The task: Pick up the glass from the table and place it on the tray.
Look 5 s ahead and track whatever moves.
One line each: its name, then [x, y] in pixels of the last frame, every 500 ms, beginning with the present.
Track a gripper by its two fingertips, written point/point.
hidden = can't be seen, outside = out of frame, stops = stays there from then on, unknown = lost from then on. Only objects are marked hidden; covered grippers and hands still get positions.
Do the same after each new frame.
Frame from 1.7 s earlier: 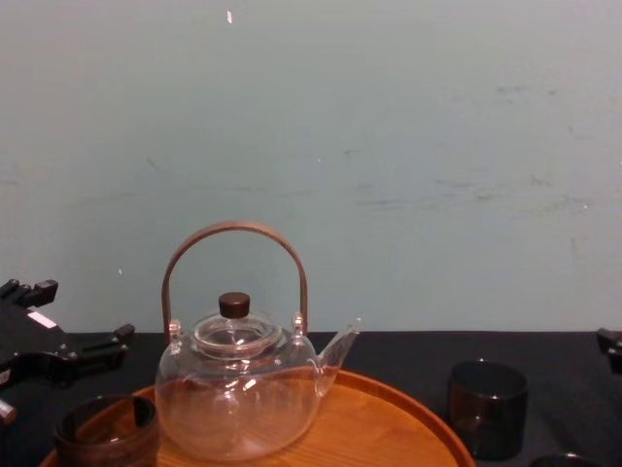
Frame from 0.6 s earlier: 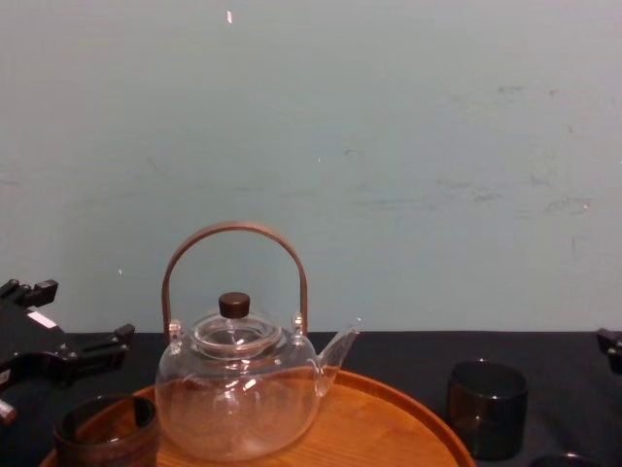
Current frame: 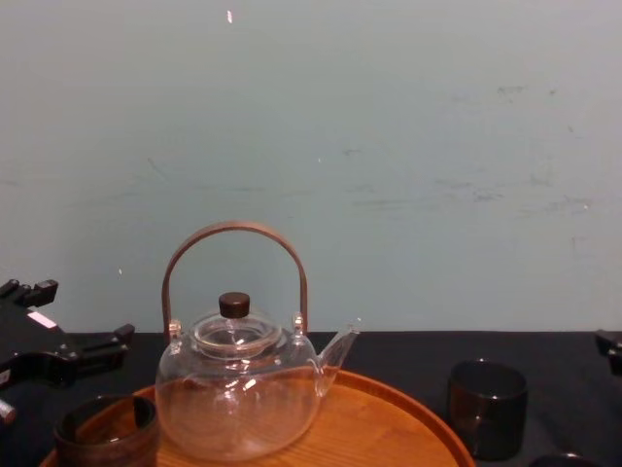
right gripper: [600, 339]/[620, 303] outside outside outside outside outside outside outside outside outside [542, 465]/[574, 452]

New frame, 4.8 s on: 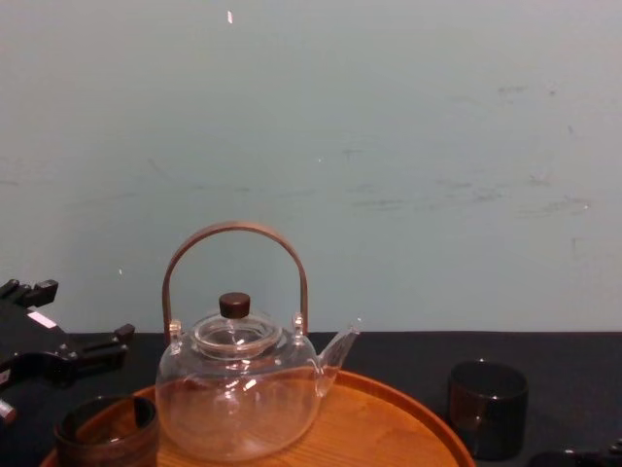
dark tinted glass: [566, 464] [562, 456] [559, 449] [543, 443] [480, 446] [416, 448] [364, 452] [355, 462] [356, 465] stops
right gripper: [544, 465]/[575, 461] [538, 462]/[573, 439] [532, 457]/[570, 417] [516, 454]/[554, 400] [460, 459]/[488, 403] [403, 463]/[421, 406] [355, 465]/[367, 413] [344, 465]/[358, 441] [344, 465]/[358, 454] [360, 465]/[373, 446] [421, 465]/[432, 424]

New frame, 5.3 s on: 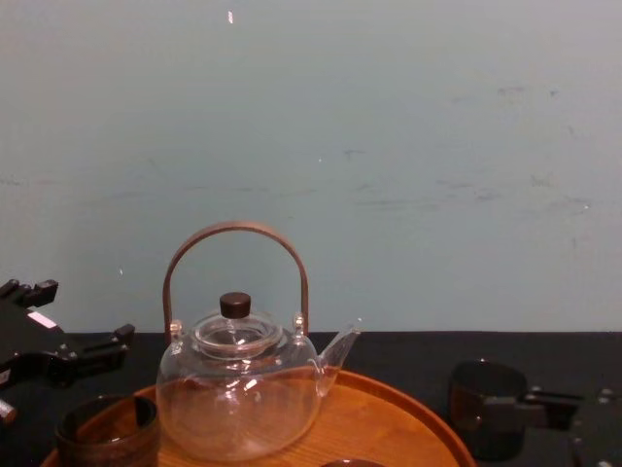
right gripper: [474, 465]/[486, 414] [537, 413]/[578, 368] [569, 395]/[620, 356] [555, 409]/[613, 379] [524, 403]/[581, 374] [496, 403]/[555, 373] [475, 403]/[535, 373] [461, 400]/[519, 370] [455, 399]/[512, 370] [453, 400]/[507, 371] [455, 399]/[505, 372]

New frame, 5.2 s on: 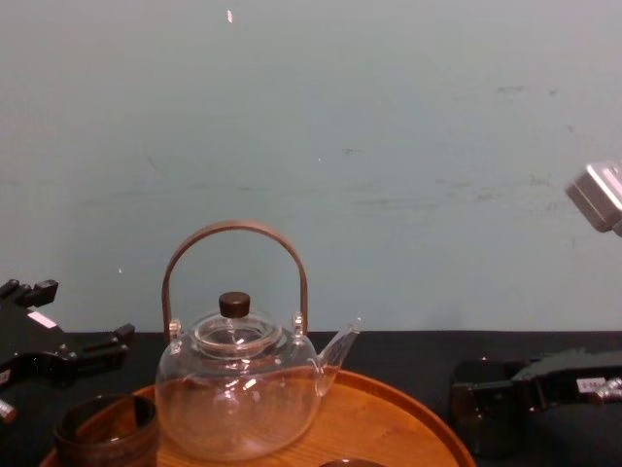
dark tinted glass: [490, 409] [488, 360] [452, 323] [404, 332] [376, 360] [372, 388] [376, 411] [381, 425] [379, 431] stops
right gripper: [456, 399]/[505, 372] [457, 348]/[509, 323] [425, 310]/[474, 285] [375, 322]/[424, 291] [344, 353]/[395, 316] [342, 383]/[389, 343] [347, 408]/[392, 365] [351, 426]/[397, 380] [350, 427]/[398, 377] [350, 426]/[398, 377] [375, 418]/[423, 368]

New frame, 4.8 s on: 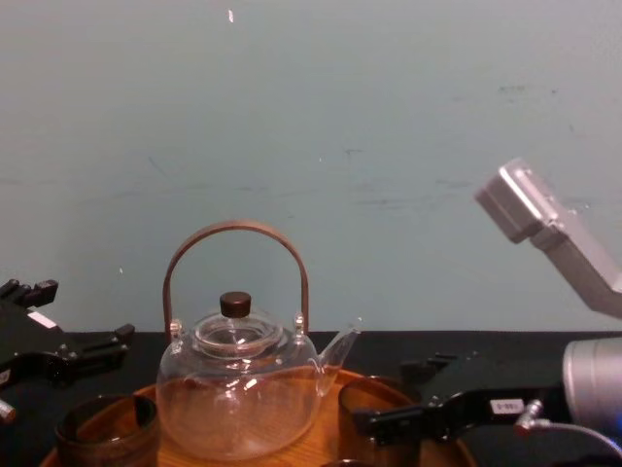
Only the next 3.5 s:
right gripper: [357, 422]/[404, 373] [401, 412]/[450, 362] [452, 379]/[507, 339] [503, 347]/[565, 315] [554, 314]/[620, 292] [553, 322]/[620, 300] [552, 329]/[620, 306] [552, 328]/[620, 306]

